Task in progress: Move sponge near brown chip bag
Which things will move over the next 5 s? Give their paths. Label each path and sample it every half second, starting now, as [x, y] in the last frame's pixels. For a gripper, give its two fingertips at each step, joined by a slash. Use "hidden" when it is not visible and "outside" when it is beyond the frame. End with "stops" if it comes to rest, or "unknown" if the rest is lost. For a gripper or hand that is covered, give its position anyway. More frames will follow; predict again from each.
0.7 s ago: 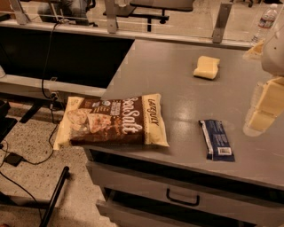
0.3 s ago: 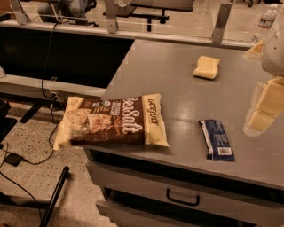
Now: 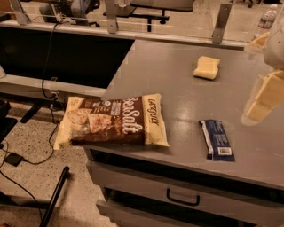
robot gripper: [246, 121]/[245, 49] [235, 92]/[243, 33] [219, 73]/[232, 26] [207, 61]/[223, 21] [206, 59]/[223, 19] [201, 63]/[216, 30] [197, 72]/[210, 45] [194, 80]/[207, 57] [195, 78]/[204, 61] [195, 76]/[202, 65] [195, 73]/[201, 62]

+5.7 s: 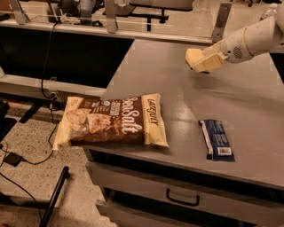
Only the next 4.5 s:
yellow sponge: [198, 61] [194, 68] [186, 82] [175, 93] [166, 97] [155, 96] [149, 97] [146, 98] stops
robot gripper: [193, 68]/[199, 56] [192, 76]/[197, 60] [186, 92]/[188, 72] [179, 104]/[177, 82] [172, 109]/[169, 87] [161, 108]/[157, 86] [154, 109]/[151, 88] [149, 110]/[147, 91] [158, 123]/[151, 80] [171, 121]/[167, 69]

